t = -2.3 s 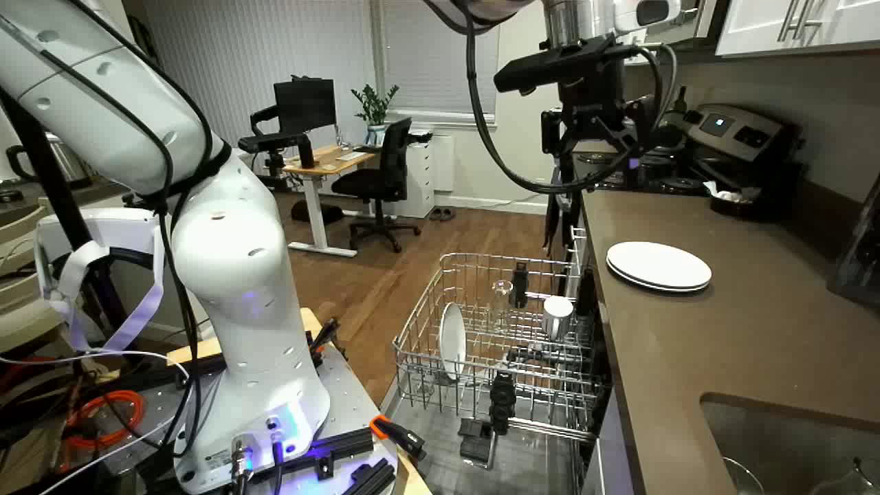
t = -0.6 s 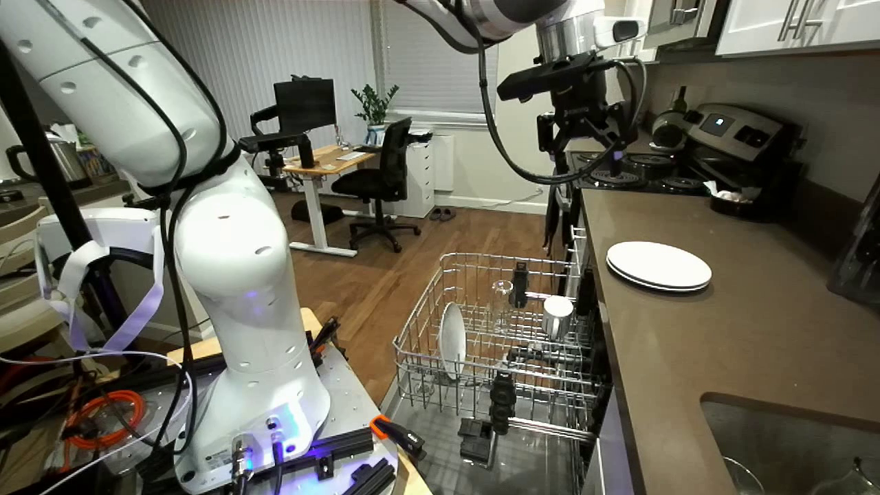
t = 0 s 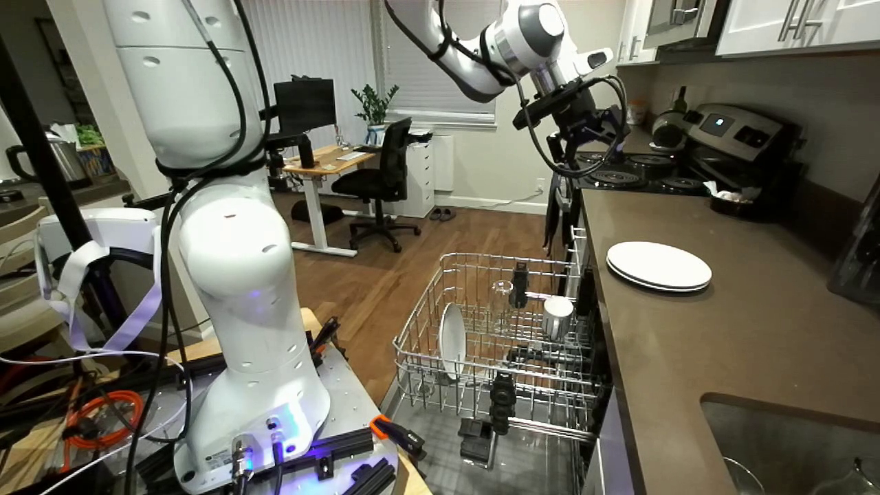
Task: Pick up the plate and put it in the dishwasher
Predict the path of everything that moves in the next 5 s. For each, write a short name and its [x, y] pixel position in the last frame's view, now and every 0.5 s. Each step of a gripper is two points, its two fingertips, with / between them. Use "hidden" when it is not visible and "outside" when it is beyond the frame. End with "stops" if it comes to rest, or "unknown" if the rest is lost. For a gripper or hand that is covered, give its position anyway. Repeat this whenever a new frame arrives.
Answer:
gripper: [621, 164]/[582, 177] [636, 186]/[599, 202] [621, 207]/[589, 224] [618, 213]/[588, 233] [614, 213]/[584, 232] [611, 220]/[582, 239] [624, 220]/[599, 240] [635, 225]/[613, 245] [638, 222]/[614, 245] [638, 224]/[614, 247] [635, 231]/[612, 251]

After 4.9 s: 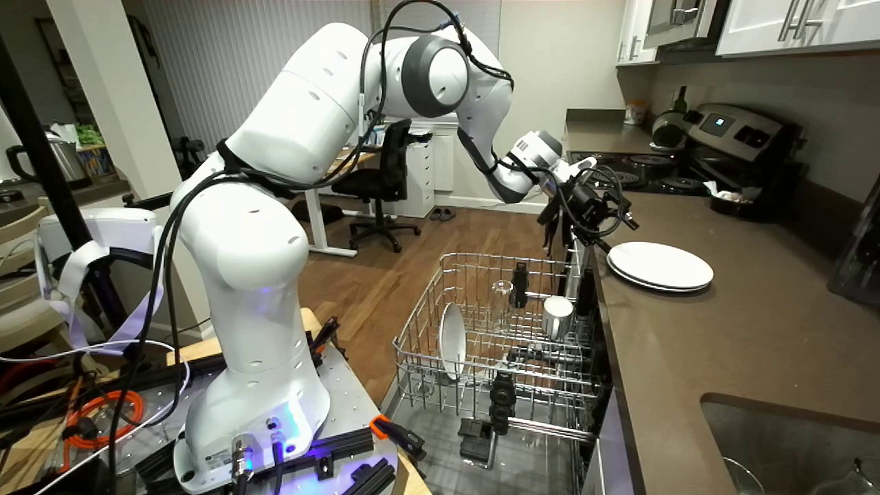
gripper: [637, 229]/[613, 251] [628, 242]/[612, 253] [627, 246]/[611, 255] [626, 247]/[611, 254] [626, 245]/[614, 251] [629, 241]/[615, 248] [628, 242]/[615, 248] [630, 243]/[614, 251] [624, 251]/[618, 254] stops

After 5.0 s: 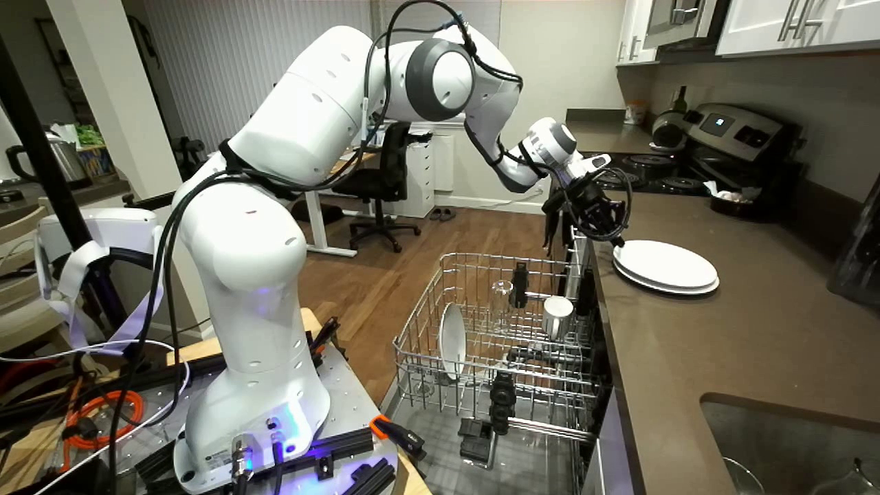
white plate: [665, 264] [661, 261] [660, 260] [658, 260] [658, 260] [658, 260] [659, 260] [660, 259] [661, 257] [654, 256] [646, 257]

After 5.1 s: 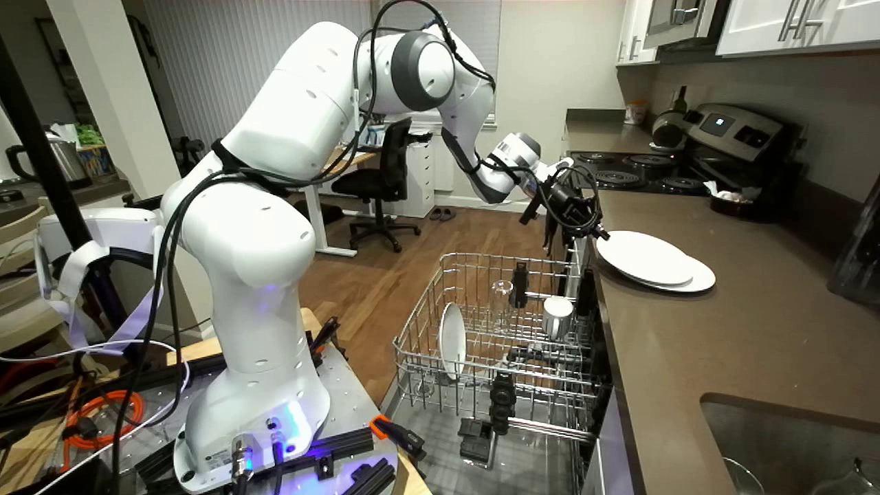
white plate: [645, 257] [645, 258] [645, 258] [646, 259] [647, 259] [648, 260] [652, 259] [649, 256] [638, 246] [613, 240] [579, 236]
gripper: [609, 239]/[607, 240] [608, 241]/[607, 242] [608, 241]/[607, 243] [611, 241]/[607, 245] [616, 240]/[608, 247] [620, 244]/[613, 250] [621, 244]/[619, 246] [619, 241]/[617, 243] [610, 232]/[608, 234] [585, 225]/[584, 227] [550, 222]/[548, 224]

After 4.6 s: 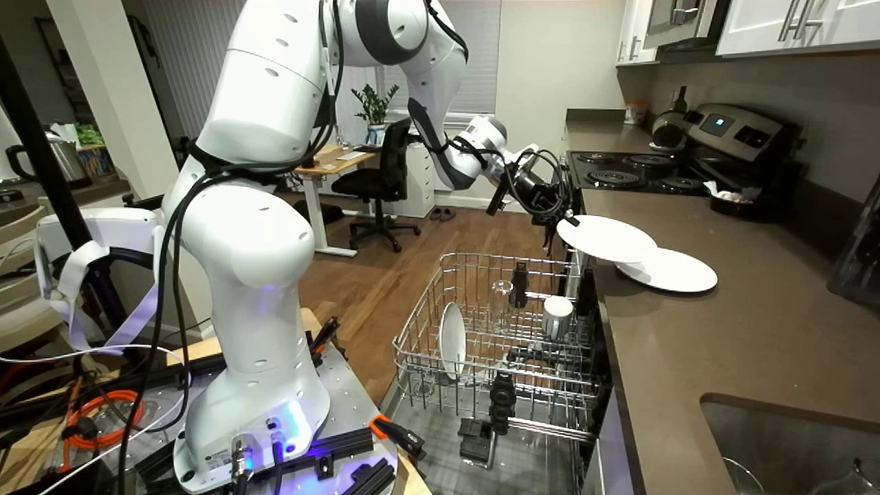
white plate: [606, 239] [572, 235] [545, 235] [529, 246] [523, 264] [511, 280] [500, 293] [492, 298] [482, 309] stops
gripper: [578, 225]/[577, 227] [544, 221]/[542, 223] [519, 220]/[517, 222] [505, 225]/[503, 227] [502, 241]/[500, 242] [492, 259]/[490, 260] [488, 265]/[486, 265] [483, 266]/[481, 266] [474, 280]/[472, 279] stops

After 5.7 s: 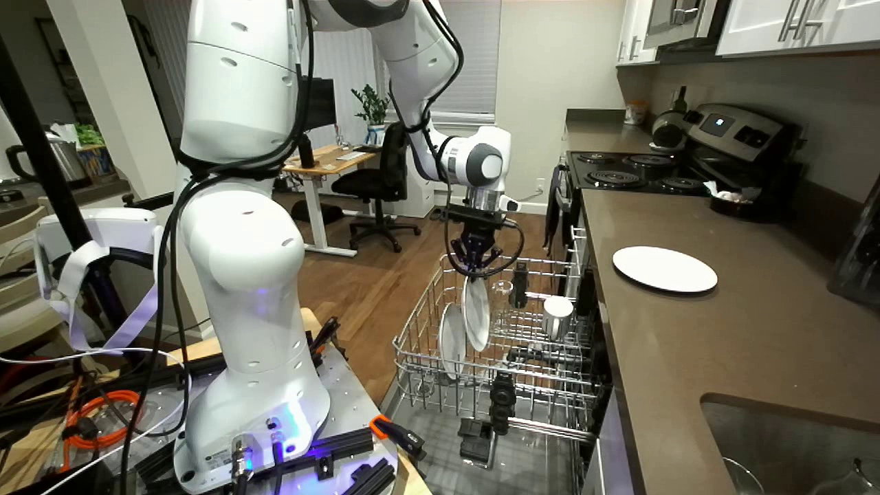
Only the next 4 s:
white plate: [476, 311] [477, 312] [472, 315] [466, 316] [463, 320] [461, 325] [464, 332] [465, 340] [466, 345]
gripper: [472, 281]/[470, 281] [473, 281]/[471, 280] [470, 285]/[467, 285] [461, 286]/[459, 285] [455, 291]/[453, 290] [456, 296]/[454, 296] [460, 300]/[458, 299] [461, 309]/[459, 308] [463, 315]/[459, 314]

